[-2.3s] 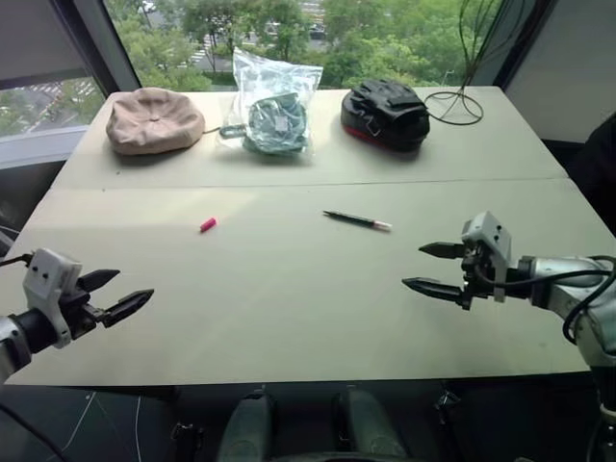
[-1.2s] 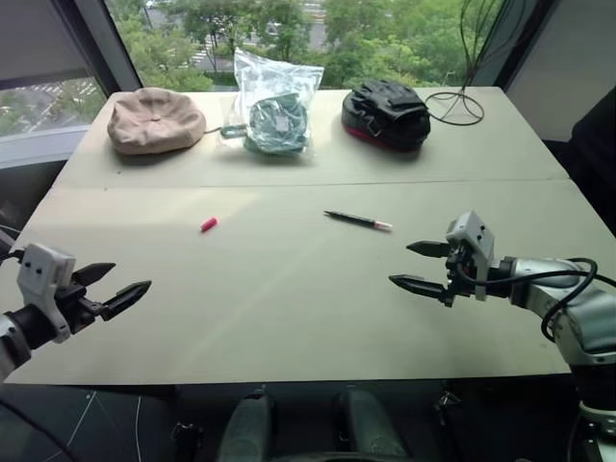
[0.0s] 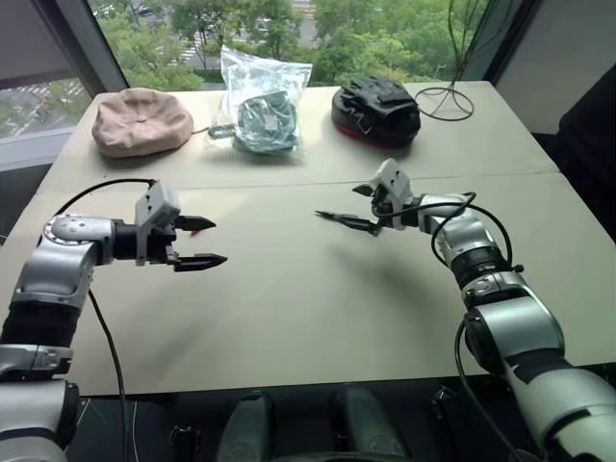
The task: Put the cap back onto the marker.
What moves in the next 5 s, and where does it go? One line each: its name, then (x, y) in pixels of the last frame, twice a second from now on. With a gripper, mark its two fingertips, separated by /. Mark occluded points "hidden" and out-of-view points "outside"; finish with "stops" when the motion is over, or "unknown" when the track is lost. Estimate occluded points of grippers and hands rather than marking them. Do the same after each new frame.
black marker: (349, 219) (349, 219) (349, 219) (346, 210) (342, 215) (340, 234) (343, 232) (348, 224) (346, 220) (338, 222) (334, 222)
pink marker cap: (197, 228) (197, 228) (197, 228) (197, 228) (202, 227) (206, 225) (206, 228) (221, 224) (246, 221) (270, 222) (282, 225)
left gripper: (217, 225)/(228, 259) (214, 232)/(228, 265) (212, 236)/(228, 269) (188, 221)/(208, 252) (169, 208)/(194, 234) (182, 209)/(207, 231) (203, 220)/(215, 232) (223, 220)/(226, 226) (248, 217)/(251, 224) (273, 218)/(275, 226) (285, 221)/(287, 229)
right gripper: (351, 190)/(336, 218) (341, 204)/(326, 230) (337, 209)/(322, 233) (331, 204)/(325, 215) (325, 210)/(323, 217) (321, 231)/(319, 238) (324, 229)/(321, 236) (329, 221)/(327, 228) (328, 218)/(326, 225) (321, 220)/(319, 227) (316, 220)/(314, 228)

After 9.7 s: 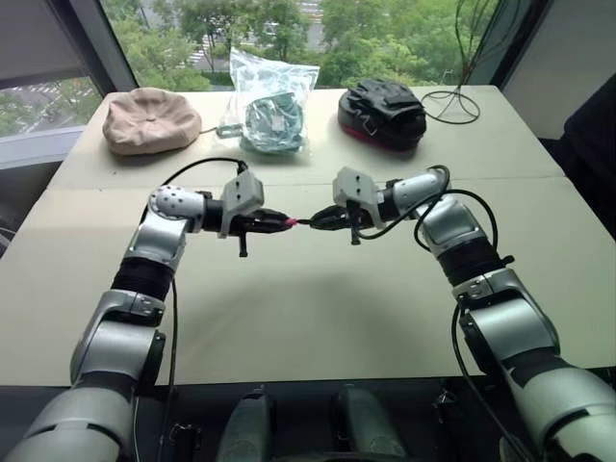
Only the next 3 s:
black marker: (328, 220) (333, 217) (343, 212) (356, 203) (369, 194) (411, 225) (427, 239)
pink marker cap: (287, 222) (296, 218) (308, 210) (324, 197) (339, 184) (392, 202) (412, 210)
left gripper: (289, 218)/(292, 226) (298, 214)/(300, 221) (296, 204)/(301, 219) (288, 187)/(297, 214) (280, 170)/(294, 209) (255, 197)/(283, 221) (244, 207)/(280, 224)
right gripper: (311, 218)/(309, 226) (315, 215)/(313, 222) (325, 209)/(323, 217) (340, 198)/(337, 206) (354, 188)/(351, 194) (402, 208)/(395, 212) (435, 217)/(405, 223)

